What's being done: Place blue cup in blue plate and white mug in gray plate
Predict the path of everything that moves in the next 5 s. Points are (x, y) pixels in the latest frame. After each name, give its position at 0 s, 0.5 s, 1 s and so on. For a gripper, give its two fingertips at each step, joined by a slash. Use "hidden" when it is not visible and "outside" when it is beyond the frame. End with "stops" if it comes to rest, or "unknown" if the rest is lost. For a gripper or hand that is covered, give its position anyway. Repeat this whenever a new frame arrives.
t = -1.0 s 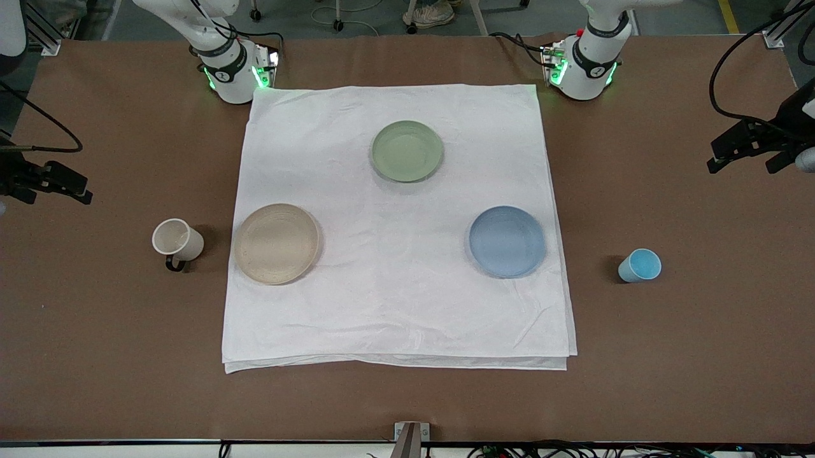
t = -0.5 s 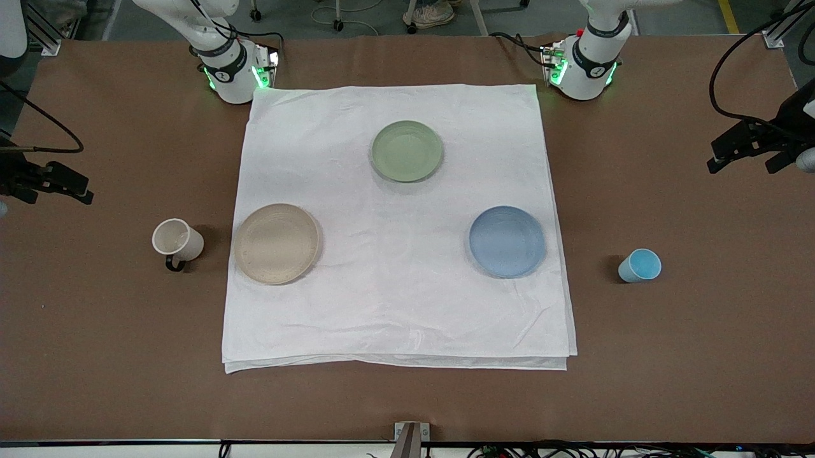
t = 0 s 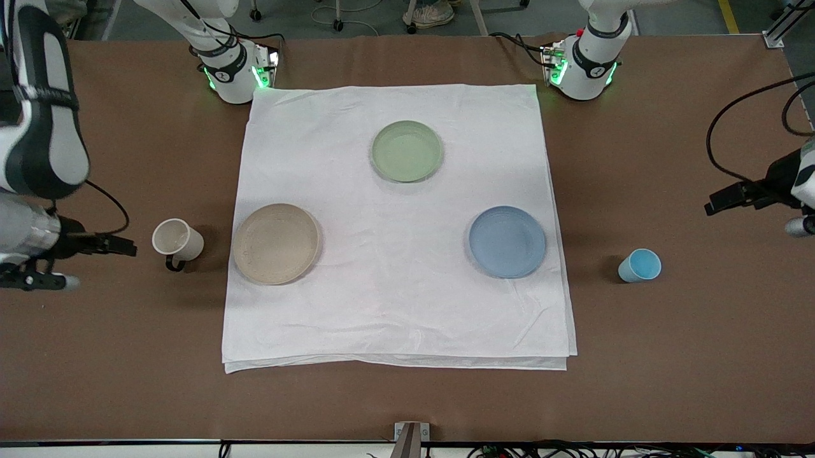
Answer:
white mug with black handle: (178, 243) (178, 243) (178, 243) (178, 243) (179, 243) (181, 242) (184, 241) (226, 234) (265, 232) (273, 235) (274, 235)
blue cup: (639, 266) (639, 266) (639, 266) (639, 266) hidden hidden hidden hidden hidden (511, 239) (511, 239)
robot's left gripper: (708, 212)/(751, 206) (652, 256)/(688, 250) (620, 267)/(654, 259) (618, 269)/(639, 264) (628, 267)/(629, 267) (582, 256)/(583, 255) (501, 239)/(503, 239) (495, 242)/(497, 241) (506, 260)/(528, 246) (619, 243)/(661, 226) (721, 198)/(772, 190)
robot's right gripper: (95, 250)/(135, 251) (144, 267)/(178, 268) (159, 265)/(191, 266) (161, 267)/(192, 266) (172, 263)/(192, 263) (179, 263)/(186, 263) (185, 264)/(191, 264) (233, 258)/(239, 257) (271, 255)/(278, 255) (273, 256)/(282, 257) (242, 259)/(275, 263)

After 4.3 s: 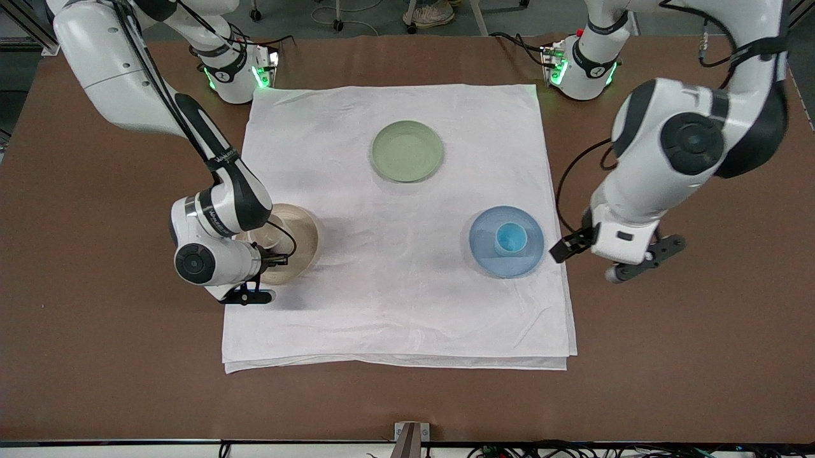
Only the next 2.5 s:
robot's left gripper: (561, 257)/(598, 238) (683, 216)/(731, 204) (731, 192)/(781, 186) (740, 175)/(792, 169) (740, 166)/(792, 160) (737, 166)/(789, 161)
robot's right gripper: (272, 258)/(278, 258) (263, 257)/(284, 259) (205, 249)/(246, 255) (116, 243)/(161, 251) (13, 228)/(65, 234) (8, 216)/(63, 220)

